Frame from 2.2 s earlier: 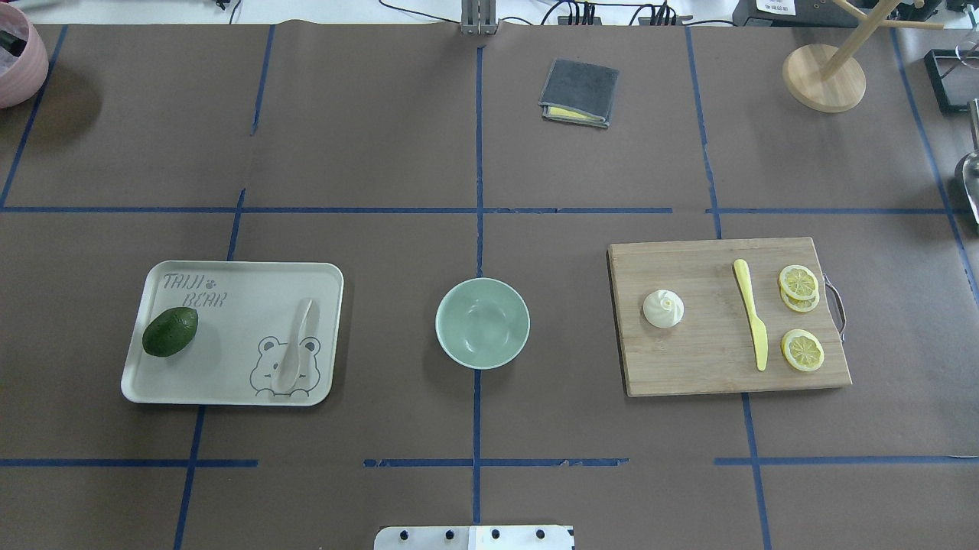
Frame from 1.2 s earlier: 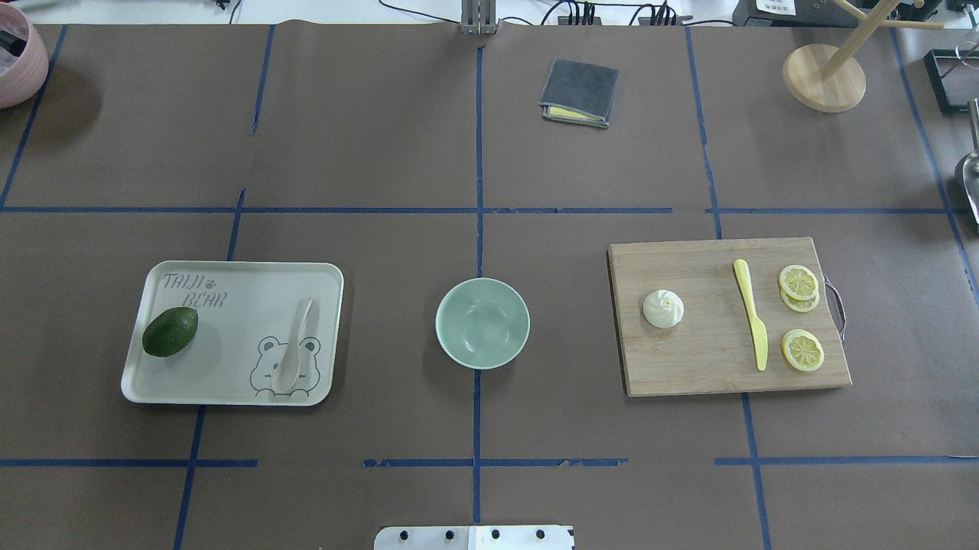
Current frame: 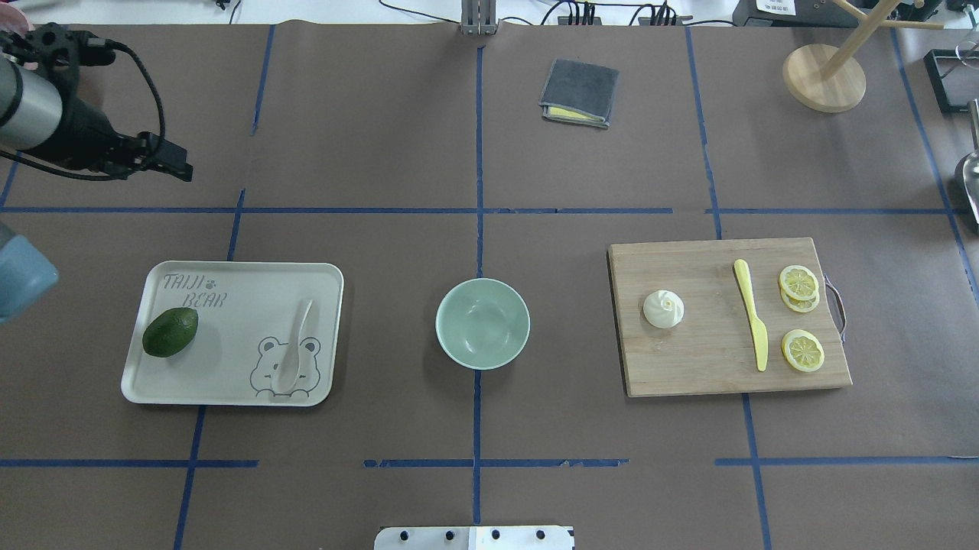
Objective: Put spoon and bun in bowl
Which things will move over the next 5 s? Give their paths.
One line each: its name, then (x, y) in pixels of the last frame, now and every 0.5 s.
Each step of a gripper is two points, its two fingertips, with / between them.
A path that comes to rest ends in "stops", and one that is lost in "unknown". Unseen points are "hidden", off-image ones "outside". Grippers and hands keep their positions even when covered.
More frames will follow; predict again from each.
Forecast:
white ceramic spoon: (294, 348) (294, 348) (294, 348) (294, 348) (294, 348) (294, 348) (294, 348) (292, 346) (289, 343) (287, 340) (328, 319)
robot's left gripper: (128, 173)/(188, 175) (218, 233)/(276, 230) (255, 282)/(313, 279) (270, 312)/(326, 308) (278, 323)/(325, 319) (282, 326)/(321, 324) (282, 328)/(313, 326) (289, 329)/(306, 328) (287, 328)/(297, 327) (289, 305)/(299, 304) (353, 278)/(363, 275)
robot's right gripper: outside (943, 161)/outside (865, 163)/(921, 175) (796, 171)/(853, 184) (766, 179)/(823, 193) (764, 180)/(821, 194) (764, 180)/(821, 194) (762, 182)/(819, 196) (753, 192)/(810, 204) (719, 221)/(776, 231) (653, 263)/(710, 271)

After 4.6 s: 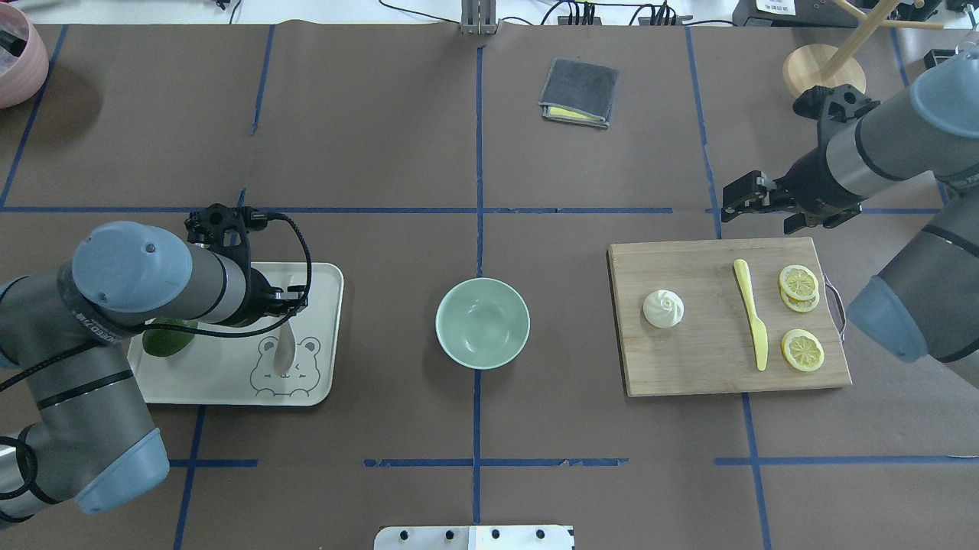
white ceramic spoon: (286, 339) (342, 313) (379, 296) (383, 295) (397, 290) (428, 285) (455, 296) (474, 318) stops
white steamed bun: (662, 309) (662, 309) (662, 309) (660, 309) (656, 310) (657, 305) (653, 294) (643, 282) (627, 275) (583, 279) (520, 311)
robot's left gripper: (304, 297)/(315, 296) (360, 274)/(371, 271) (366, 264)/(377, 260) (367, 263)/(377, 259) (384, 258)/(395, 254) (406, 253)/(416, 248) (444, 272)/(454, 267) (456, 291)/(468, 285) (432, 277)/(473, 257) (317, 195)/(382, 183) (189, 120)/(261, 127)
robot's right gripper: (706, 230)/(763, 240) (645, 274)/(701, 280) (632, 294)/(688, 298) (632, 296)/(686, 300) (651, 300)/(665, 301) (655, 298)/(661, 298) (653, 279)/(659, 279) (644, 269)/(650, 270) (631, 263)/(636, 264) (570, 272)/(574, 273) (514, 303)/(518, 303)

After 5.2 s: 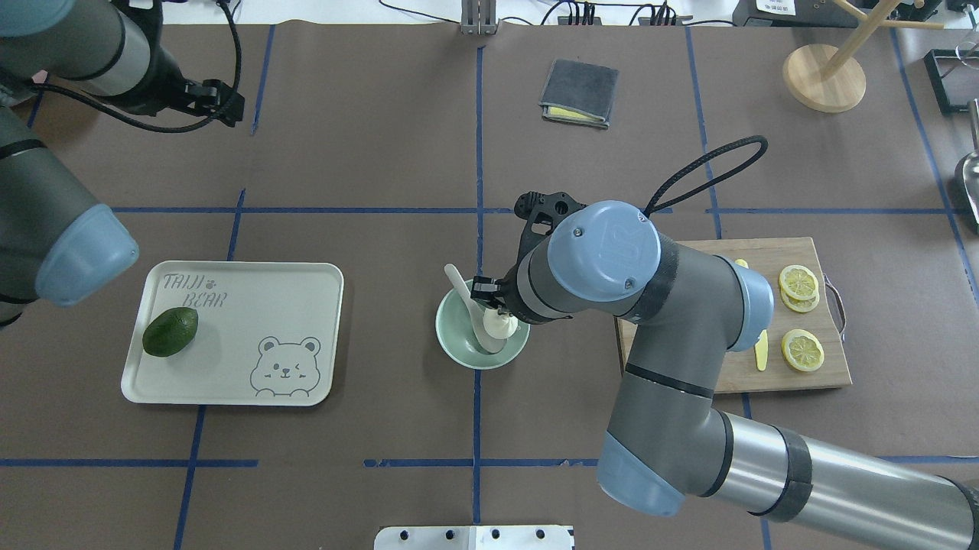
white steamed bun: (499, 322) (486, 351) stops
robot's left gripper: (151, 105)/(224, 117) (66, 79)/(141, 102) outside/(73, 101) outside outside outside outside outside outside outside outside
robot's right gripper: (503, 308)/(508, 309) (473, 301)/(517, 310) (495, 276)/(558, 289) (592, 236)/(658, 239) (752, 196)/(816, 190) (929, 189)/outside outside outside outside outside outside

